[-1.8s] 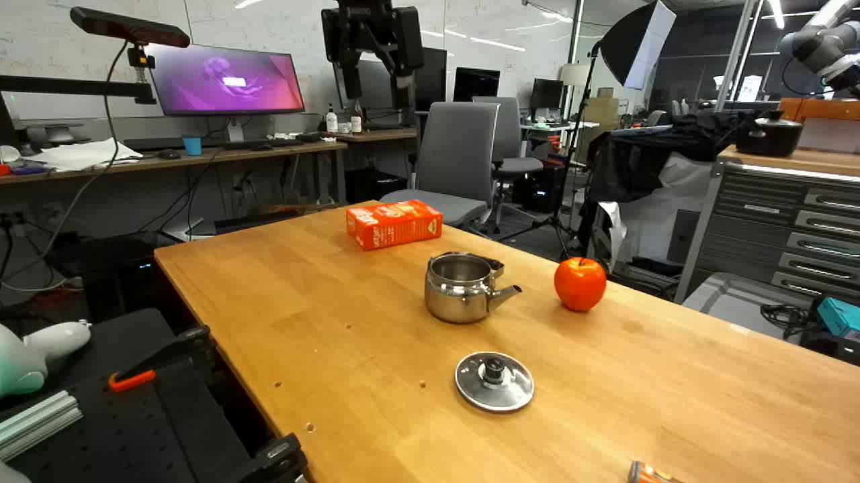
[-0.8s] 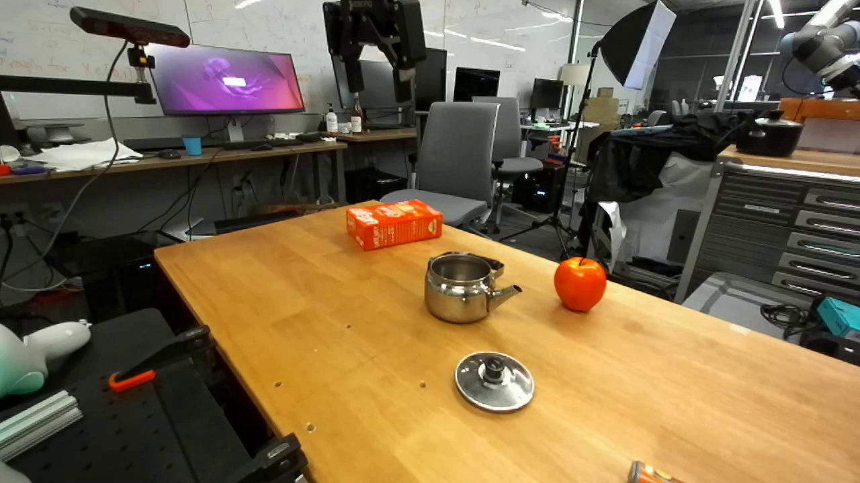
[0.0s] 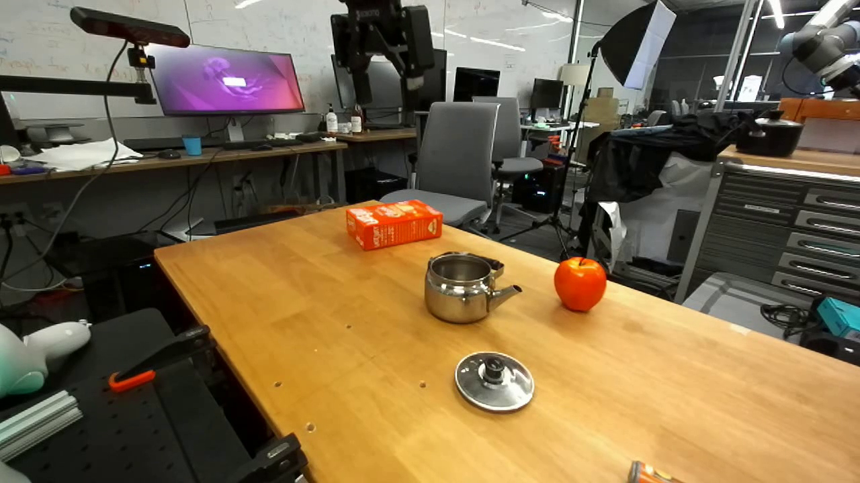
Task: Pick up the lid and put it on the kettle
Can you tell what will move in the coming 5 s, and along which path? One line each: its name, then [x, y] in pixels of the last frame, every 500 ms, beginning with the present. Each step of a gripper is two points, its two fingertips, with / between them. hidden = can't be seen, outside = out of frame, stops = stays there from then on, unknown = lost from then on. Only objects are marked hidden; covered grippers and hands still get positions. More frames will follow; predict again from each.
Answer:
gripper: [412, 110]/[368, 104] [438, 115]/[393, 112] [477, 128]/[427, 121] [501, 166]/[449, 152] [518, 183]/[467, 166] [517, 190]/[467, 170] [516, 191]/[466, 171] [518, 216]/[468, 191] [520, 283]/[472, 247] [528, 333]/[480, 291] [522, 363]/[476, 318]

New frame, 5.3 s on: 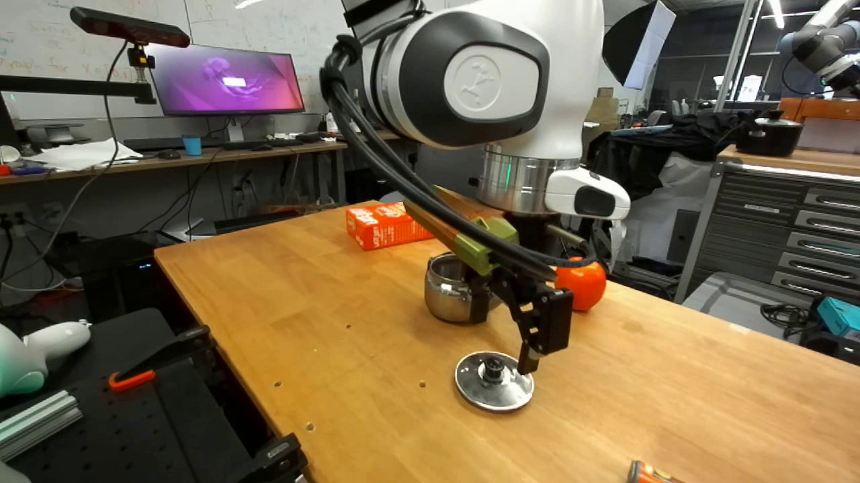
round steel lid with black knob: [494, 381] [494, 381] [494, 381] [494, 380] [496, 379] [503, 376] [508, 369] [499, 335] [475, 278] [460, 247] [462, 247]
gripper: [525, 370]/[478, 325] [521, 380]/[475, 333] [517, 383]/[471, 336] [512, 395]/[471, 351] [504, 379]/[488, 362] [506, 376]/[492, 363] [511, 369]/[497, 356] [507, 341]/[492, 329] [475, 270]/[459, 263] [462, 240]/[447, 235] [467, 241]/[452, 236]

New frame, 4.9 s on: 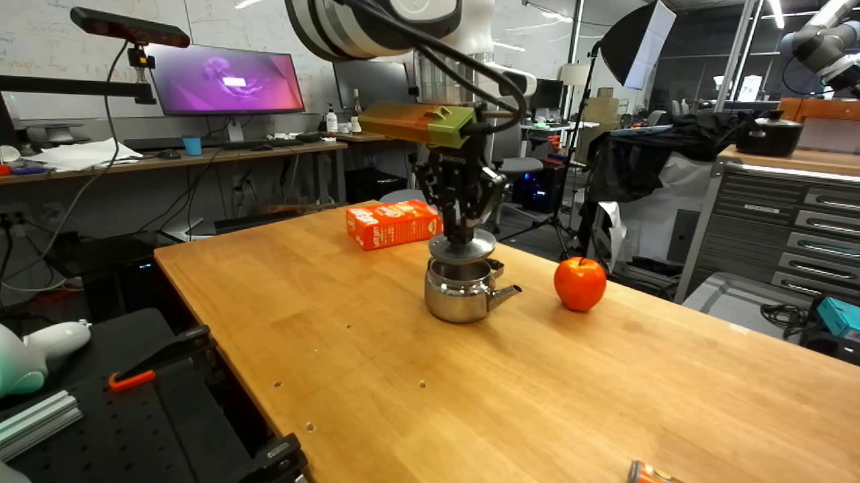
round steel lid with black knob: [462, 246] [462, 254] [461, 260] [458, 264] [460, 262] [461, 260] [462, 259] [463, 258] [461, 254] [467, 246] [470, 252]
gripper: [466, 240]/[451, 235] [468, 249]/[454, 244] [465, 254]/[451, 250] [463, 260]/[449, 255] [461, 257]/[448, 252] [465, 256]/[452, 251] [467, 256]/[454, 251] [468, 254]/[455, 250] [465, 250]/[453, 245] [471, 241]/[459, 237] [475, 249]/[463, 244]

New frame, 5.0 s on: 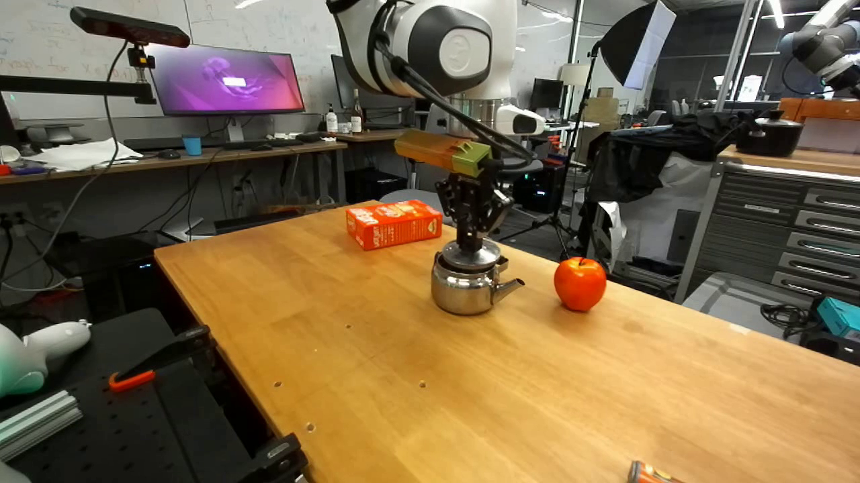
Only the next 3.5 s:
gripper: [475, 249]/[463, 244] [473, 254]/[461, 249] [468, 259]/[456, 254] [474, 263]/[448, 251] [480, 254]/[436, 237] [475, 253]/[423, 233] [452, 266]/[398, 238] [449, 266]/[396, 238]

